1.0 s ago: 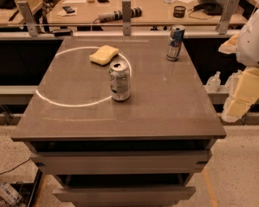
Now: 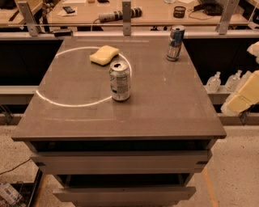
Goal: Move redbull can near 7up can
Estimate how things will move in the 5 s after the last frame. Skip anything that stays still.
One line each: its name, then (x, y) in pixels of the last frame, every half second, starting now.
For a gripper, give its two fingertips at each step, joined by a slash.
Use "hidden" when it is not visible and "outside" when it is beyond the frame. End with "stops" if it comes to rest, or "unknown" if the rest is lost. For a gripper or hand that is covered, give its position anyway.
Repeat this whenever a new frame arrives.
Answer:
robot gripper: (225, 110)/(249, 49) (224, 117)/(257, 64) (223, 114)/(257, 70) (221, 110)/(257, 75) (221, 99)/(257, 72) (220, 85)/(257, 64) (217, 78)/(257, 59) (211, 72)/(257, 54) (198, 59)/(251, 45) (189, 55)/(237, 41) (184, 53)/(227, 39)

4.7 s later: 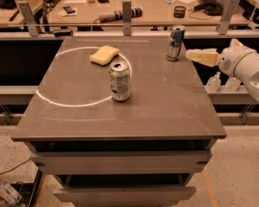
blue and silver Red Bull can: (175, 43) (175, 43) (175, 43) (175, 43) (175, 43) (176, 43) (178, 42) (177, 48) (177, 53) (173, 59) (163, 66)
robot gripper: (188, 54)/(234, 41) (182, 52)/(224, 38) (175, 52)/(213, 37) (167, 52)/(202, 37) (161, 52)/(194, 36) (163, 48)/(186, 36) (170, 44)/(176, 39) (168, 49)/(175, 44) (167, 55)/(174, 49) (162, 62)/(170, 54) (152, 70)/(162, 60)

